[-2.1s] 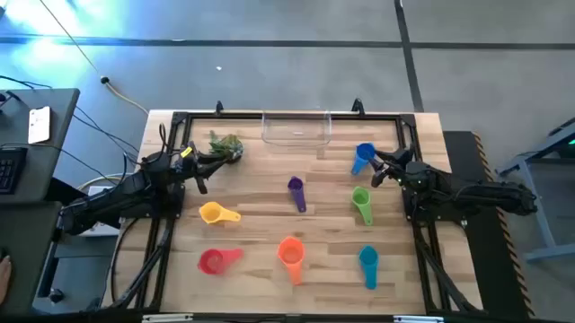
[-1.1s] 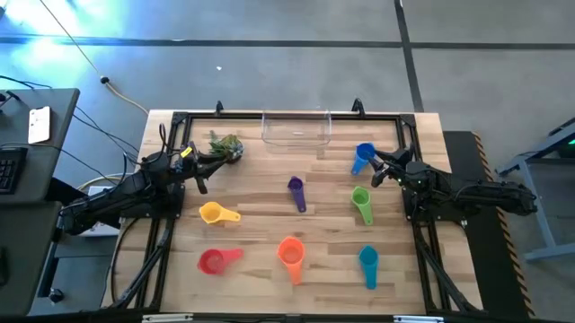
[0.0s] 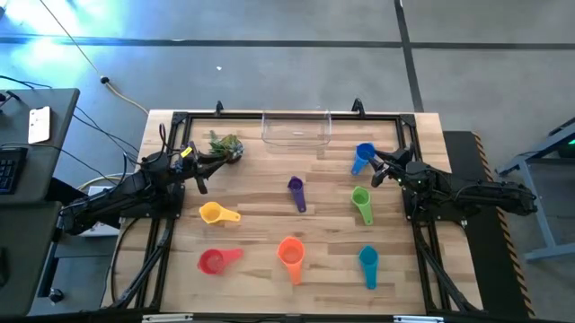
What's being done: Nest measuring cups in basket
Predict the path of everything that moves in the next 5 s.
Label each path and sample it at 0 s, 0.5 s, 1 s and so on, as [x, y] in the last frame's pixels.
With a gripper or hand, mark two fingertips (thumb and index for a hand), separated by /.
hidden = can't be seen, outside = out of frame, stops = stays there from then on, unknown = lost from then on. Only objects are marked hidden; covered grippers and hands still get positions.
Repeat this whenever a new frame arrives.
robot's left gripper: [223, 159]/[224, 162] [223, 159]/[224, 162] [223, 159]/[224, 162] [223, 159]/[224, 162] [223, 158]/[224, 162] [223, 157]/[224, 160] [222, 155]/[223, 158] [216, 143]/[217, 145] [211, 139]/[211, 141] [213, 141]/[215, 144] [213, 146]/[215, 149]
robot's right gripper: [368, 156]/[374, 151] [368, 156]/[374, 151] [368, 156]/[374, 151] [368, 156]/[374, 151] [368, 156]/[374, 151] [367, 157]/[373, 152] [365, 156]/[371, 152] [372, 146]/[373, 140] [356, 143]/[359, 137] [327, 173]/[333, 167] [311, 202]/[318, 196]

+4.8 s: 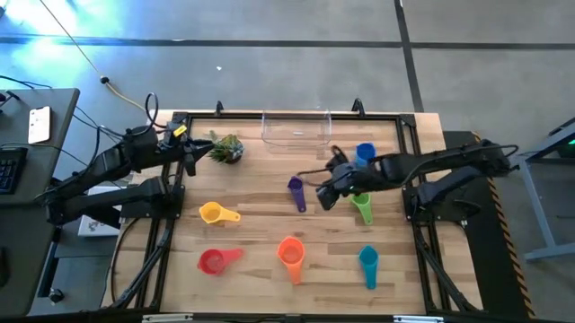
orange measuring cup: [291, 257] [291, 257] [291, 257] [291, 257] [293, 256] [298, 254] [312, 245] [314, 242] [317, 240] stops
robot's right gripper: [316, 190]/[323, 185] [306, 216]/[313, 210] [301, 232]/[307, 226] [298, 243]/[304, 237] [301, 244]/[304, 240] [303, 241]/[303, 241] [312, 229]/[312, 229] [315, 218]/[315, 218] [314, 222]/[314, 222] stops

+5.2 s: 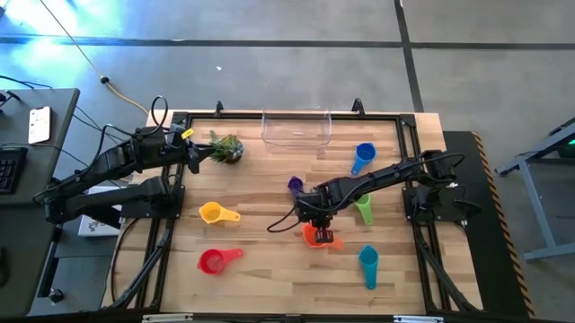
robot's left gripper: [213, 148]/[215, 150] [213, 148]/[215, 150] [213, 148]/[215, 150] [216, 152]/[217, 154] [216, 143]/[217, 146] [211, 144]/[211, 149] [203, 174]/[204, 178] [202, 212]/[203, 216] [206, 234]/[208, 239] [210, 245]/[211, 250] [207, 248]/[208, 253]
robot's right gripper: [315, 224]/[315, 222] [315, 225]/[315, 222] [313, 227]/[313, 220] [307, 220]/[308, 213] [299, 224]/[302, 218] [298, 225]/[301, 219] [297, 223]/[301, 217] stops

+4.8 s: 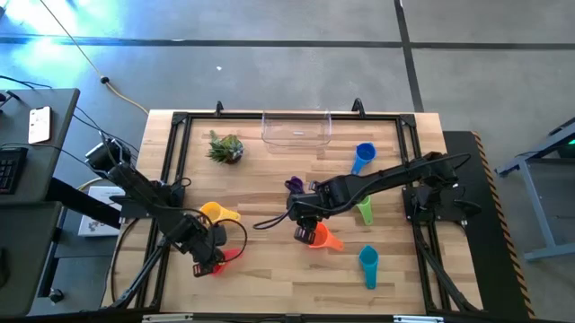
red measuring cup: [217, 260] [217, 260] [230, 259] [242, 258] [265, 246] [271, 244] [266, 246] stops
robot's left gripper: [207, 248]/[208, 253] [207, 247]/[209, 252] [214, 254]/[214, 255] [235, 251]/[235, 251] [262, 233]/[262, 233] [267, 236]/[267, 236] [259, 235]/[259, 236] [259, 232]/[259, 235] [258, 228]/[258, 233] [240, 208]/[241, 212] [221, 194]/[222, 199]
robot's right gripper: [300, 220]/[302, 214] [300, 222]/[302, 215] [301, 223]/[303, 216] [303, 217]/[305, 211] [309, 186]/[312, 181] [309, 183]/[313, 178] [308, 183]/[312, 179] [308, 183]/[311, 179] [308, 185]/[311, 181] [298, 184]/[301, 180] [278, 194]/[281, 189]

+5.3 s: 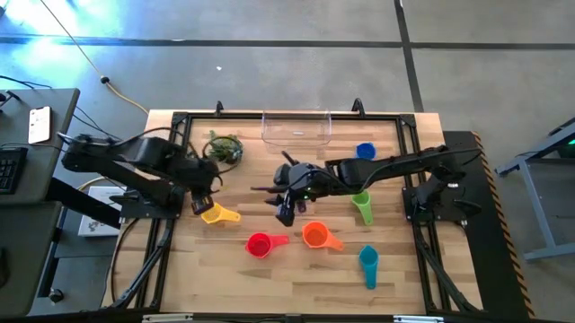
red measuring cup: [264, 244] [264, 244] [264, 244] [264, 244] [267, 243] [268, 242] [284, 231] [305, 216] [318, 218] [321, 231] [322, 233]
human hand on the right: outside outside outside [565, 243]/[560, 237] [552, 153]/[543, 153] [515, 85]/[498, 87] outside outside outside outside outside
robot's left gripper: [210, 188]/[212, 192] [204, 179]/[206, 184] [204, 178]/[206, 183] [204, 177]/[206, 181] stops
robot's right gripper: [266, 201]/[268, 193] [258, 216]/[259, 208] [258, 231]/[259, 223] [261, 239]/[262, 231] [265, 237]/[266, 232] [265, 235]/[265, 235] [269, 219]/[269, 218] [307, 206]/[307, 206] [323, 210]/[323, 210] [325, 224]/[325, 224] [325, 224]/[325, 224]

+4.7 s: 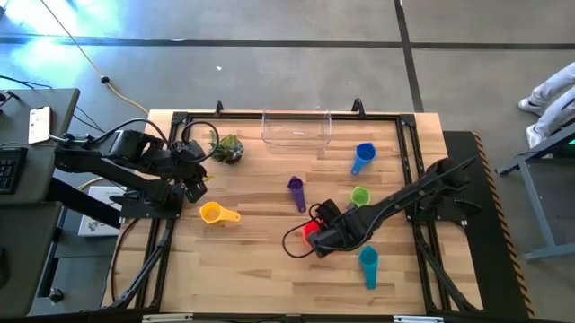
robot's left gripper: [206, 173]/[209, 178] [206, 173]/[209, 177] [206, 173]/[209, 177] [206, 173]/[209, 177] [206, 173]/[209, 178] [202, 176]/[206, 179] [195, 186]/[199, 188] [201, 200]/[207, 203] [203, 203]/[209, 206] stops
robot's right gripper: [325, 223]/[325, 223] [324, 222]/[324, 222] [324, 223]/[324, 223] [323, 225]/[326, 224] [319, 219]/[323, 217] [300, 192]/[302, 188] [297, 156]/[298, 153] [303, 144]/[304, 140] stops

